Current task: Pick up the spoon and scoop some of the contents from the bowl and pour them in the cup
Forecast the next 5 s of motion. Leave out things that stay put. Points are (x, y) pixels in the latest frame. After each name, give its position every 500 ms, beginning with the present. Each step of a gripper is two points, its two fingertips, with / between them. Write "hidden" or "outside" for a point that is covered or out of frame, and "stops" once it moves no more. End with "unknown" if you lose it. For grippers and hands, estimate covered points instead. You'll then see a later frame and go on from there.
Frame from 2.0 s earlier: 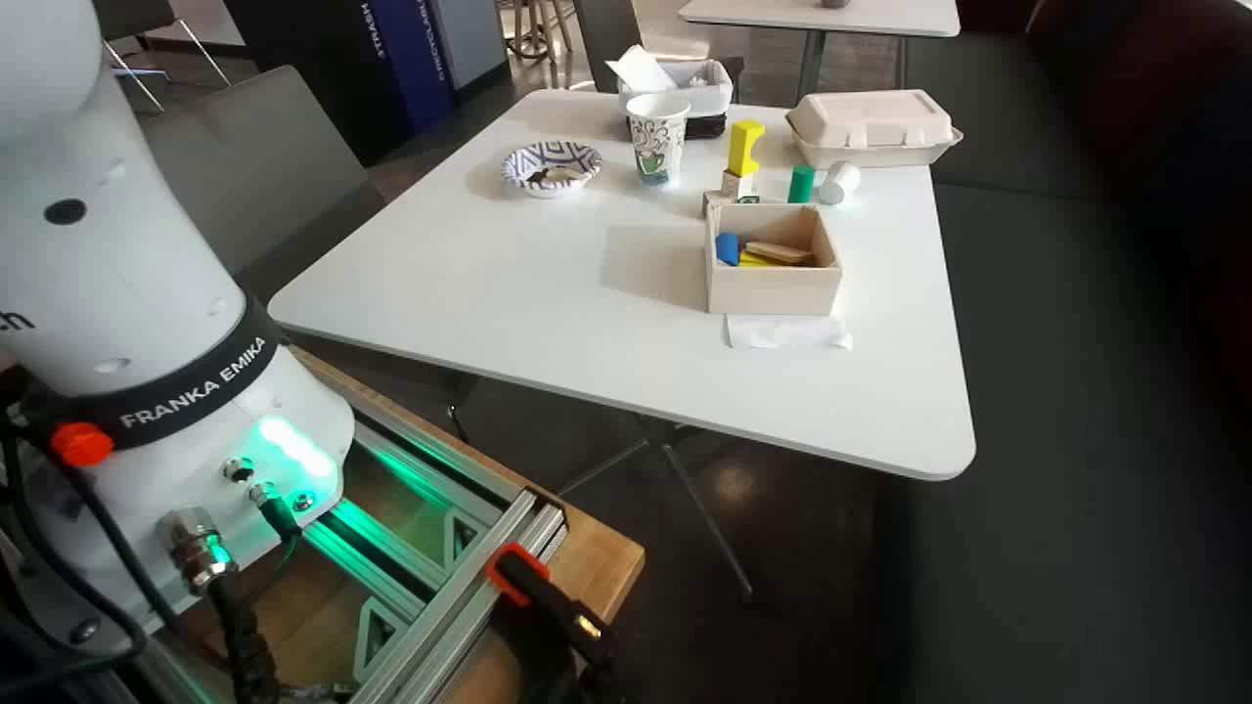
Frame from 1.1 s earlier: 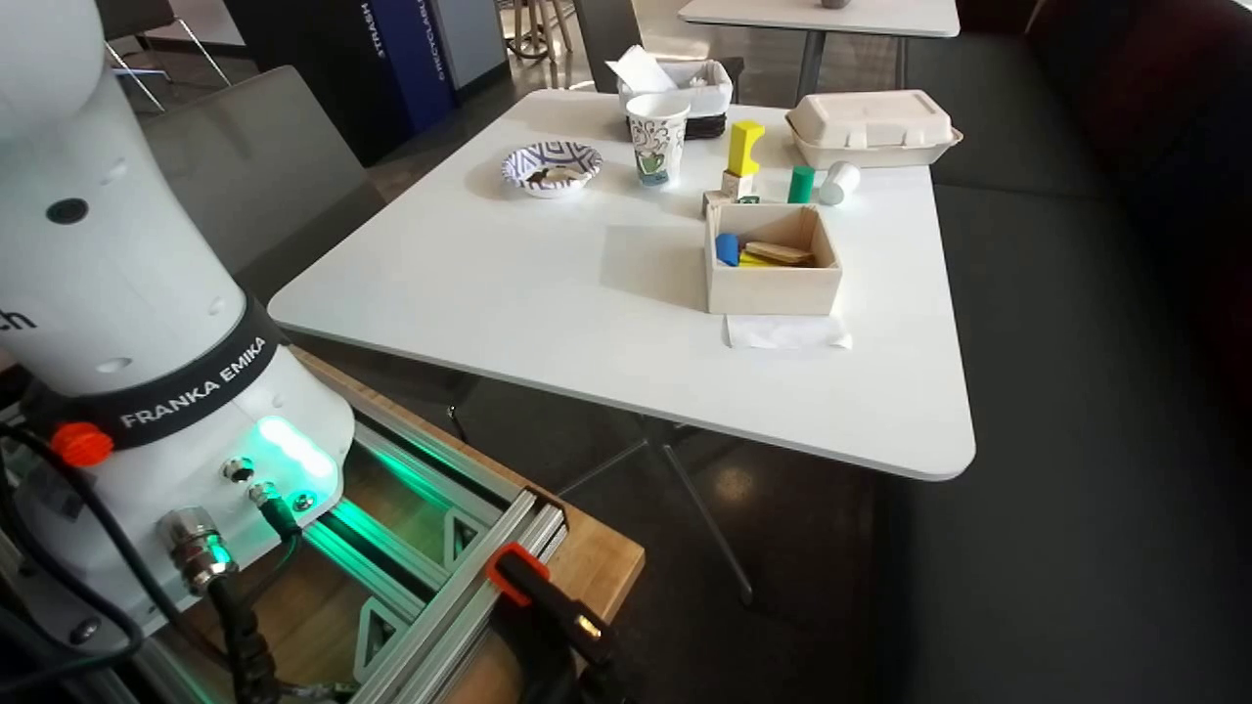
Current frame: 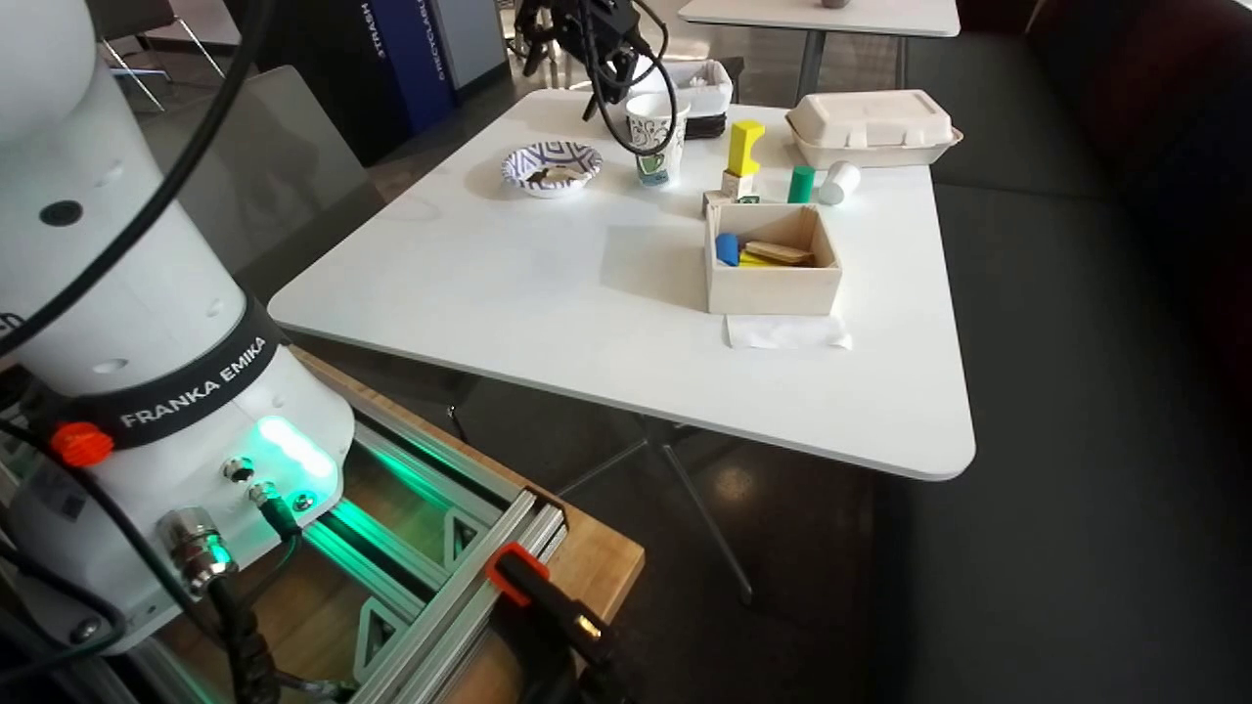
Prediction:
gripper: (585, 118)/(531, 78) (589, 120)/(535, 81) (599, 144)/(547, 105) (606, 168)/(558, 131) (602, 176)/(570, 151) (589, 174)/(584, 170) (587, 170)/(585, 169) (583, 156)/(581, 155) (582, 150)/(581, 149) (589, 149)/(587, 148) (594, 142)/(593, 141)

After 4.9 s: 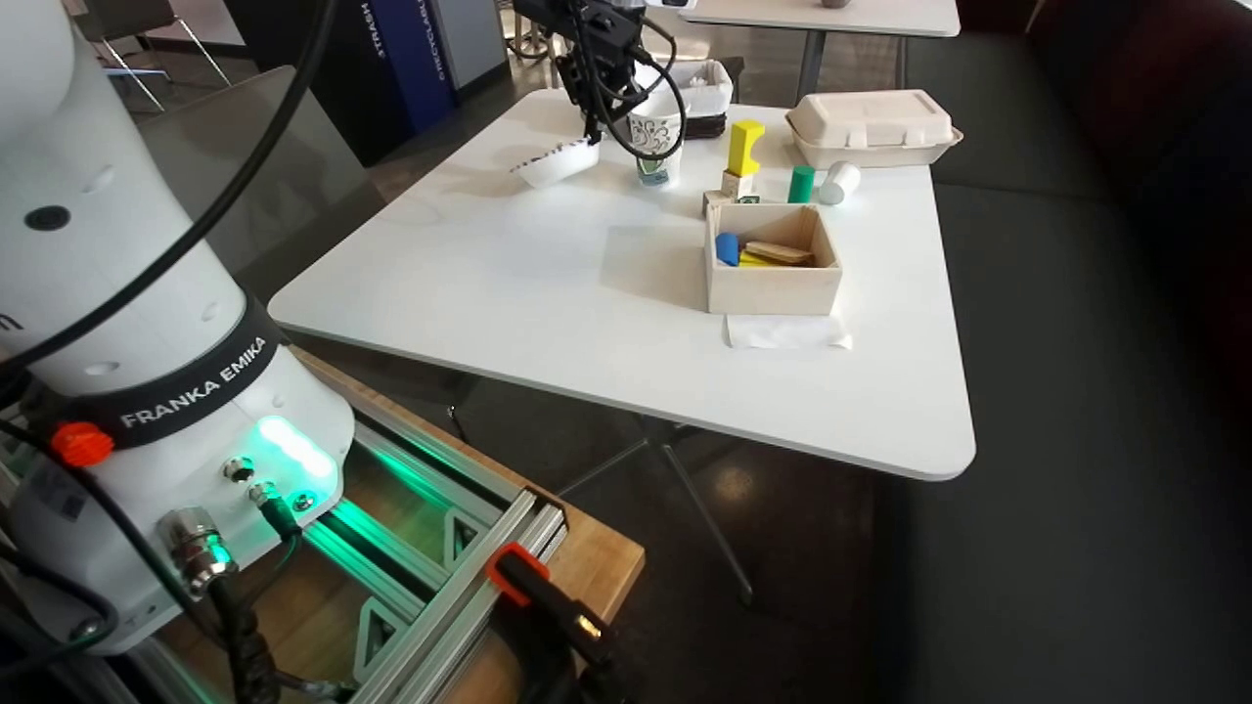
gripper: (593, 143)/(592, 142) (589, 141)/(588, 140) (587, 143)/(586, 142) (591, 138)/(589, 137) (595, 159)/(594, 158) (596, 179)/(593, 176) (609, 193)/(582, 169) (619, 181)/(570, 145) (566, 166)/(509, 153) (562, 165)/(504, 154) (555, 156)/(493, 153)

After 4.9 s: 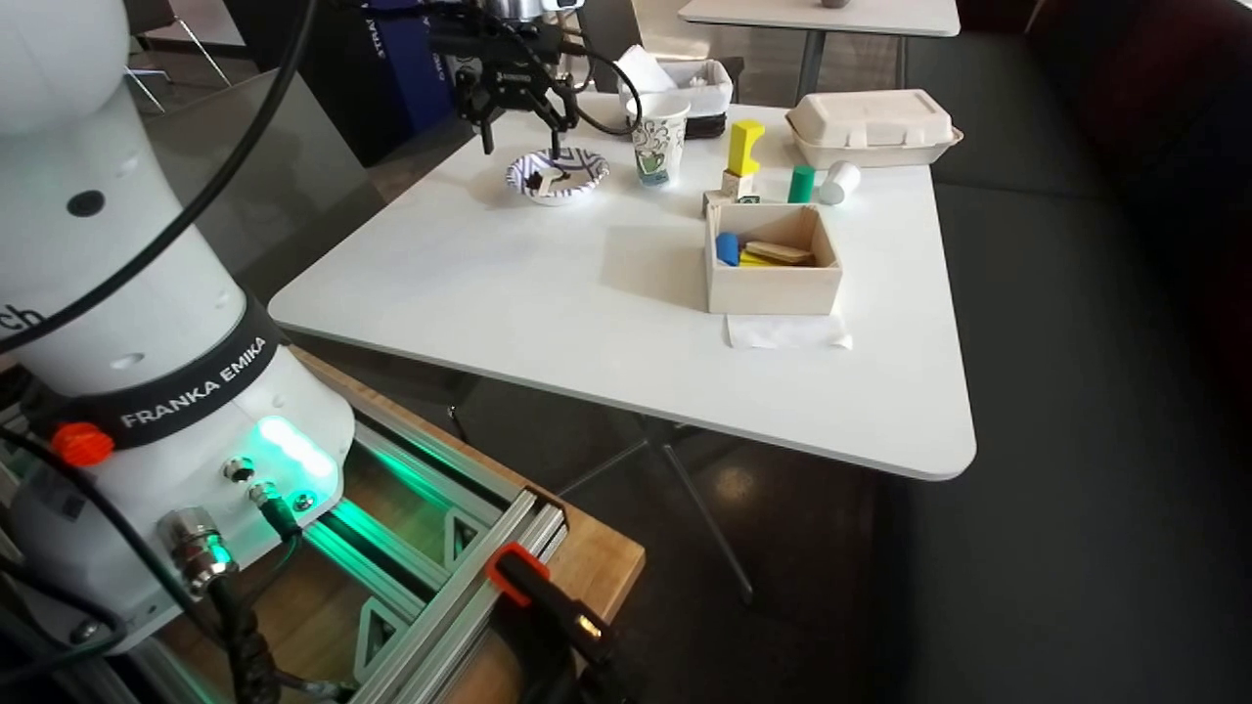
gripper: (554, 156)/(493, 152) (569, 156)/(506, 159) (570, 164)/(511, 169) (574, 172)/(523, 177) (564, 179)/(546, 180) (563, 183)/(546, 184) (554, 178)/(545, 179) (564, 175)/(555, 176) stops

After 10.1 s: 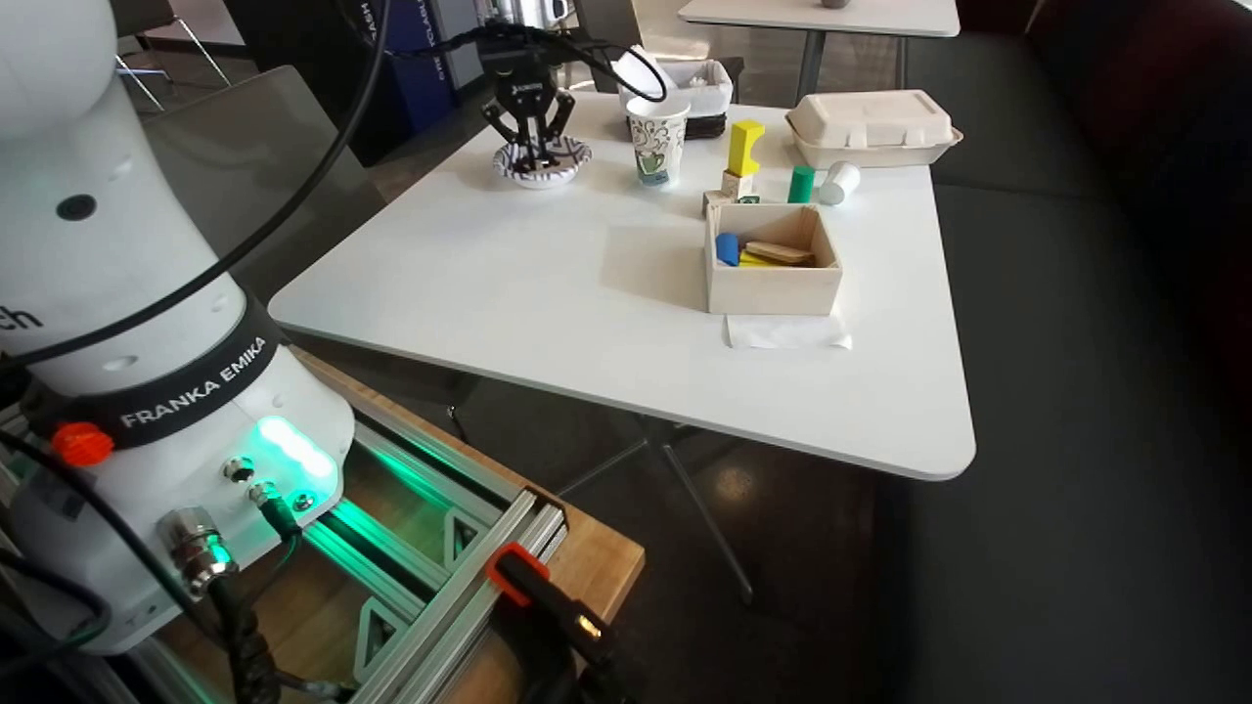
white plastic spoon: (536, 156) (534, 154) (540, 154) (540, 153) (540, 151) (522, 147) (520, 147) (522, 148) (517, 133) (508, 84) (534, 31)
gripper: (544, 166)/(536, 167) (541, 162)/(533, 164) (547, 162)/(538, 163) (564, 164)/(555, 166) (553, 158)/(544, 160) (531, 156)/(523, 158) (527, 155)/(519, 156) (529, 155)/(520, 155) (527, 143)/(518, 144) (519, 85)/(510, 86) (559, 10)/(549, 12)

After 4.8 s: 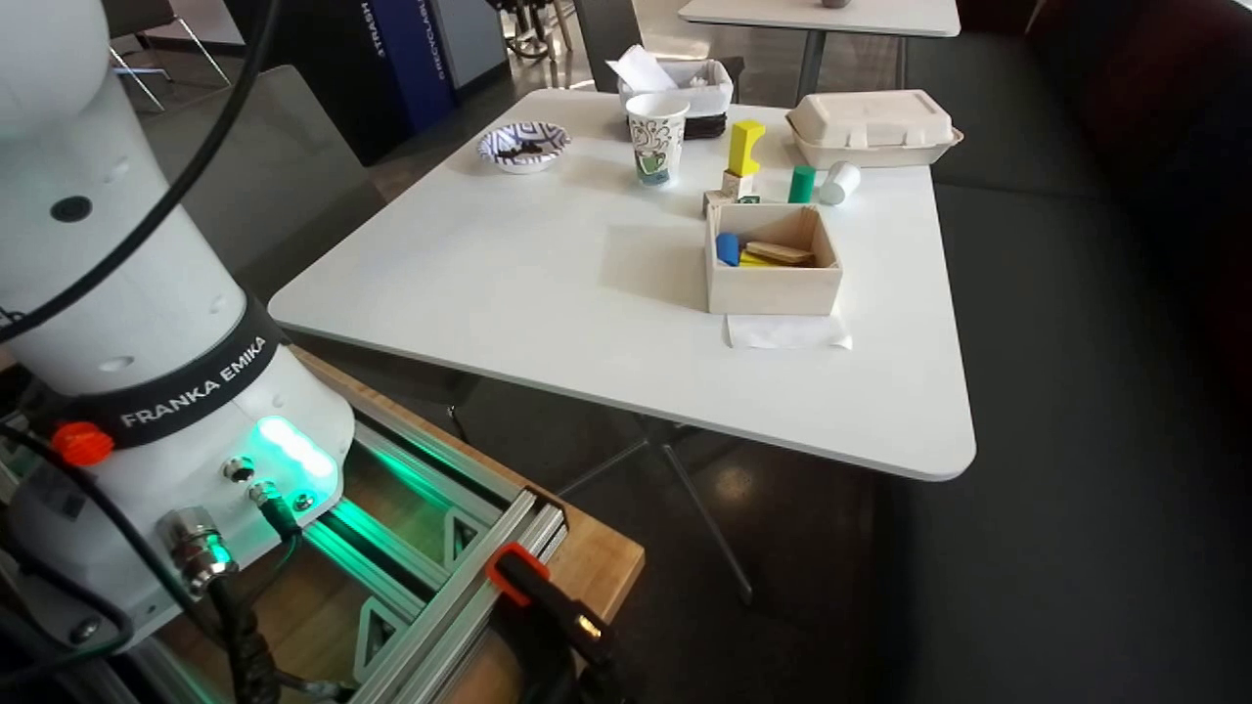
white plastic spoon: (524, 47) (548, 7) (582, 9) (613, 28) (626, 61) (624, 66) (627, 67) (632, 68) (636, 71) (641, 74) (619, 43)
gripper: (540, 37)/(530, 39) (566, 1)/(556, 2) (593, 2)/(583, 4) (636, 30)/(627, 33) (650, 60)/(641, 65) (645, 68)/(636, 74) (644, 64)/(637, 72) (657, 68)/(650, 76) (663, 69)/(656, 78) (657, 70)/(651, 79) (647, 46)/(641, 56)

